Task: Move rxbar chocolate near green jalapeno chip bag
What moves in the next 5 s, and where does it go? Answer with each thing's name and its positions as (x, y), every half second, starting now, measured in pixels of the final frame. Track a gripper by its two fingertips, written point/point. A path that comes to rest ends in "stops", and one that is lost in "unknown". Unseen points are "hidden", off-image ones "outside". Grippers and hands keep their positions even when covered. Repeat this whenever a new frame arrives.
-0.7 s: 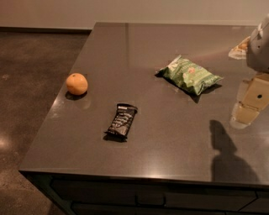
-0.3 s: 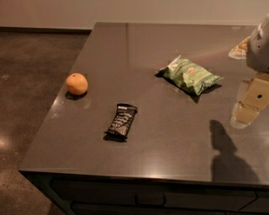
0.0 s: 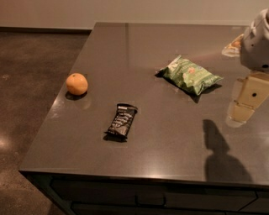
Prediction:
black chocolate RXBAR: (122, 121) (122, 121) (122, 121) (122, 121) (122, 121) (122, 121) (122, 121) (122, 121) (123, 120) (128, 115) (144, 97)
beige two-finger robot gripper: (224, 53)/(232, 125) (192, 52)/(209, 121) (163, 57)/(190, 121) (138, 68)/(174, 126) (116, 82)/(160, 133) (105, 91)/(151, 138) (96, 101)/(142, 143) (100, 112)/(133, 141) (107, 118)/(125, 135) (116, 114)/(127, 127) (134, 94)/(142, 109)

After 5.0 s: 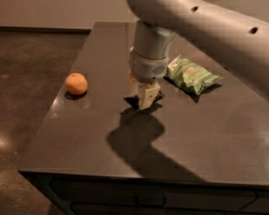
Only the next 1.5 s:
black chocolate RXBAR: (144, 97) (151, 88) (158, 83) (160, 86)
beige two-finger robot gripper: (134, 94)/(142, 109) (146, 82)/(151, 93) (155, 76)/(159, 86) (158, 77)/(164, 91)

